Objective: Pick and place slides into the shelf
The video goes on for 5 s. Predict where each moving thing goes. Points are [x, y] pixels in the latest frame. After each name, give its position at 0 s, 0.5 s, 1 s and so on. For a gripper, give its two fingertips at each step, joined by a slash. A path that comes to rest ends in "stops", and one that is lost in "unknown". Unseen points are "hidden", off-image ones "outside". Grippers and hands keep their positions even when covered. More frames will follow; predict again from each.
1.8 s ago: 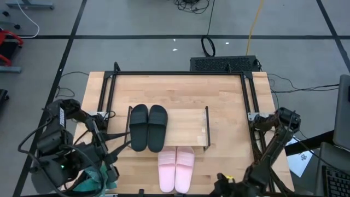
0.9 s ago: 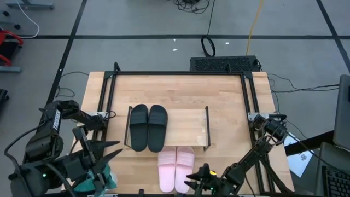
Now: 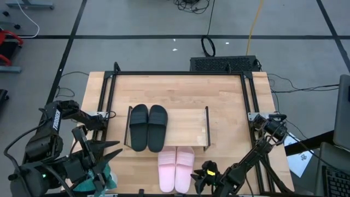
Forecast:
pink slide sandal: [184, 169] [184, 169] [183, 168] [183, 167] [182, 167] [182, 166] [182, 166] [182, 169] [182, 169] [183, 171] [185, 177]
robot's right gripper: [190, 175]/[193, 172] [191, 171]/[194, 169] [188, 167]/[192, 164] [189, 166]/[193, 164] [188, 164]/[192, 162] [189, 162]/[190, 161] [189, 162]/[189, 162] [191, 167]/[191, 167] [190, 165]/[190, 165] [191, 163]/[191, 163] [195, 171]/[195, 171]

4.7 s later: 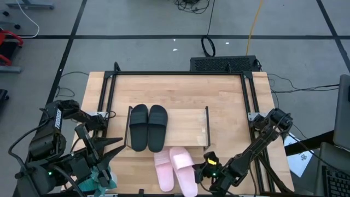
pink slide sandal: [184, 172] [186, 181] [185, 183] [188, 151] [183, 130] [185, 123] [188, 123] [194, 126] stops
robot's left gripper: [123, 139]/[126, 145] [125, 137]/[128, 144] [128, 131]/[132, 138] stops
robot's right gripper: [193, 165]/[193, 165] [195, 174]/[195, 174] [195, 177]/[195, 177] [198, 141]/[198, 141] [195, 122]/[195, 122] [196, 116]/[196, 116] [199, 120]/[199, 120] [204, 124]/[204, 124] [206, 124]/[206, 124] stops

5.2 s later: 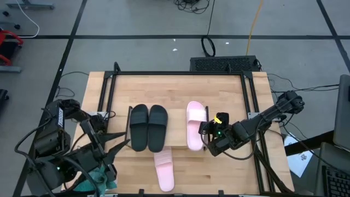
robot's left gripper: [128, 132]/[131, 139] [127, 134]/[130, 141] [126, 135]/[129, 142] [126, 135]/[129, 142] [126, 135]/[129, 142] [126, 135]/[129, 142] [126, 135]/[129, 142] [125, 135]/[129, 142] [131, 158]/[132, 166] [154, 176]/[155, 183] [160, 193]/outside
robot's right gripper: [206, 123]/[206, 123] [205, 124]/[205, 124] [205, 126]/[205, 126] [206, 126]/[206, 126] [206, 126]/[206, 126] [204, 126]/[206, 127] [204, 126]/[206, 127] [204, 127]/[206, 127] [194, 140]/[195, 138] [202, 159]/[201, 155] [205, 163]/[204, 159]

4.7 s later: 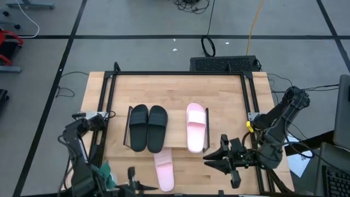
robot's left gripper: [159, 189]/[160, 196] [163, 191]/[164, 196] [161, 176]/[162, 181] [163, 174]/[164, 179] [162, 166]/[163, 170] [161, 165]/[163, 169] [162, 161]/[163, 165] [161, 161]/[163, 164] [162, 161]/[162, 161] [161, 167]/[161, 167] [163, 173]/[163, 173]

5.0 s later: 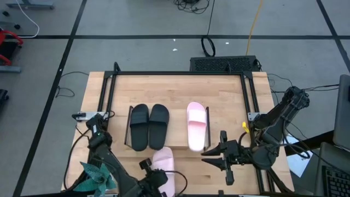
pink slide sandal: [164, 173] [170, 181] [178, 173] [188, 144] [189, 128] [184, 126] [180, 124] [179, 125] [177, 125] stops
robot's left gripper: [163, 173]/[163, 173] [165, 173]/[165, 173] [175, 170]/[175, 170] [184, 130]/[184, 130] [181, 113]/[181, 113] [179, 111]/[179, 111] [177, 113]/[177, 113] [175, 116]/[175, 116] [171, 116]/[171, 116] stops
robot's right gripper: [202, 159]/[202, 155] [201, 157]/[201, 153] [200, 155]/[200, 151] [201, 155]/[200, 151] [221, 127]/[221, 123] [226, 121]/[226, 117] stops

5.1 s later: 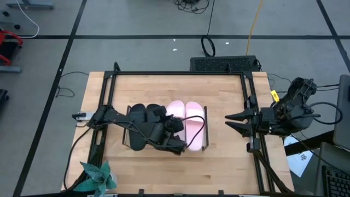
robot's left gripper: [173, 115]/[173, 115] [173, 116]/[174, 117] [173, 117]/[174, 119] [173, 120]/[174, 121] [172, 119]/[175, 124] [175, 120]/[178, 126] [176, 112]/[179, 118] [175, 113]/[177, 119] [177, 112]/[179, 118] [158, 107]/[161, 114] [131, 124]/[132, 132]
robot's right gripper: [225, 122]/[225, 118] [225, 122]/[225, 118] [225, 122]/[225, 118] [225, 122]/[225, 118] [225, 122]/[225, 118] [225, 122]/[225, 118] [225, 123]/[225, 118] [225, 123]/[225, 118] [225, 123]/[225, 118] [233, 122]/[233, 117] [246, 118]/[245, 114]

